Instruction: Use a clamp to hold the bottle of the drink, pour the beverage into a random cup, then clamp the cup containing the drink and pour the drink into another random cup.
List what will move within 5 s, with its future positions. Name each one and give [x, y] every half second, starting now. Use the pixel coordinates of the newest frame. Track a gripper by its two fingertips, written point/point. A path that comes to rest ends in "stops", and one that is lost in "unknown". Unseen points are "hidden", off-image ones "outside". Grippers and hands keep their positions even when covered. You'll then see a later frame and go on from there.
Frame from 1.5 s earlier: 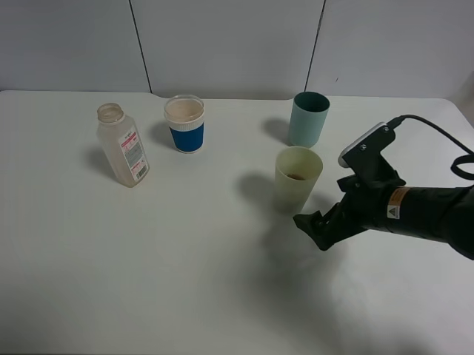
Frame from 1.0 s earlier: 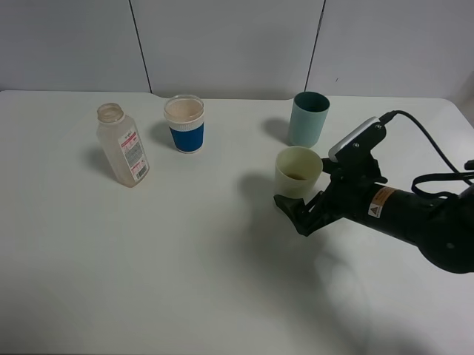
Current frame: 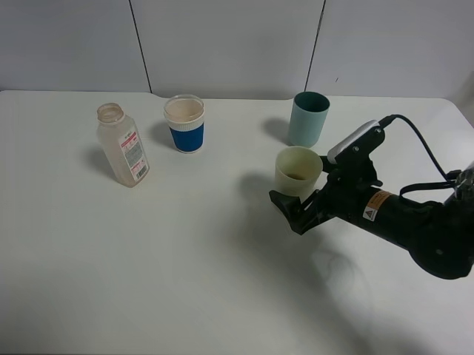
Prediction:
pale yellow-green cup: [297, 179] [303, 176] [309, 173] [335, 137] [363, 107] [391, 82] [390, 79] [379, 78] [364, 68] [364, 63] [366, 62]
black robot gripper: [270, 193]/[315, 159] [280, 187]/[320, 160] [290, 182]/[324, 162] [315, 140]/[346, 124] [338, 110]/[367, 96] [358, 88]/[386, 75] [354, 84]/[384, 72] [343, 85]/[372, 73] [327, 90]/[358, 70] [334, 93]/[358, 68] [337, 95]/[359, 68]

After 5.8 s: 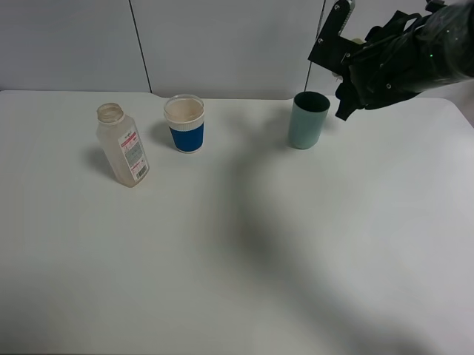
pale yellow-green cup: [364, 65] [359, 60] [358, 60] [357, 60] [355, 61] [354, 61] [352, 62] [352, 63] [358, 55] [378, 45] [285, 46]
black robot gripper: [337, 113]/[355, 75] [334, 110]/[353, 73] [338, 113]/[352, 72] [344, 115]/[352, 73] [350, 116]/[352, 73] [355, 116]/[352, 74] [362, 115]/[351, 74] [364, 113]/[351, 74] [330, 107]/[351, 68] [332, 78]/[368, 51] [252, 57]/[284, 42]

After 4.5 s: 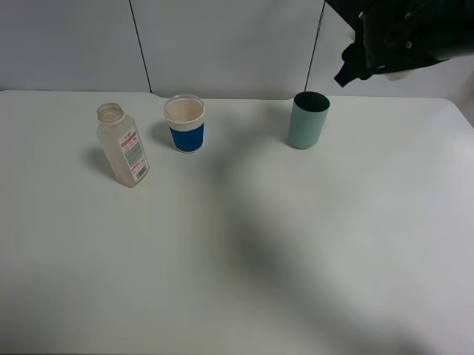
pale yellow-green cup: [382, 45] [287, 45] [229, 62] [223, 101] [224, 141] [222, 150] [221, 157] stops
black robot gripper: [335, 79]/[372, 52] [254, 57]/[286, 42] [206, 70]/[239, 54] [203, 109]/[234, 92] [207, 149]/[236, 131] [205, 158]/[234, 140] [203, 164]/[233, 147] [204, 164]/[235, 148] [204, 164]/[236, 149] [207, 151]/[244, 132] [210, 131]/[256, 108]

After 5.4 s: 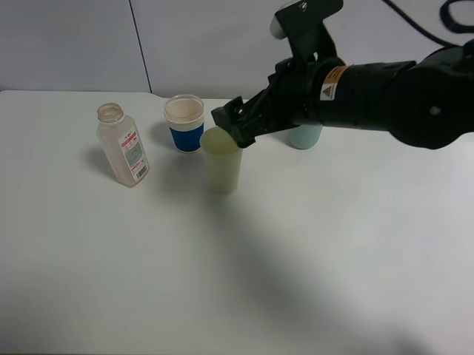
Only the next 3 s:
black robot gripper: [213, 113]/[267, 87] [338, 66]/[384, 44] [434, 30]/[473, 11] outside outside outside outside

